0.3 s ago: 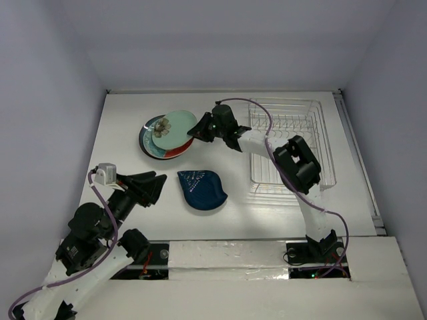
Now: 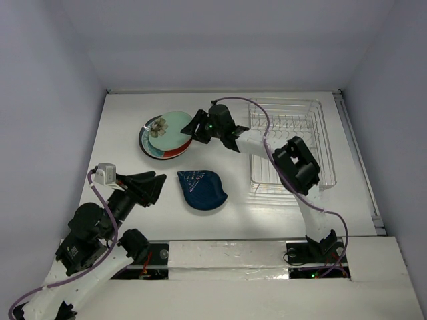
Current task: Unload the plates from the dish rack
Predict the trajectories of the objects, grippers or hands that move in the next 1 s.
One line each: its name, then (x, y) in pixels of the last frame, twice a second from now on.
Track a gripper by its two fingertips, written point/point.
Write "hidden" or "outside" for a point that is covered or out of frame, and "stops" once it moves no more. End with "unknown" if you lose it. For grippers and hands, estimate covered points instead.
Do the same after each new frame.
right gripper: (181, 131)/(191, 138) (187, 132)/(204, 137) (250, 146)/(250, 148)

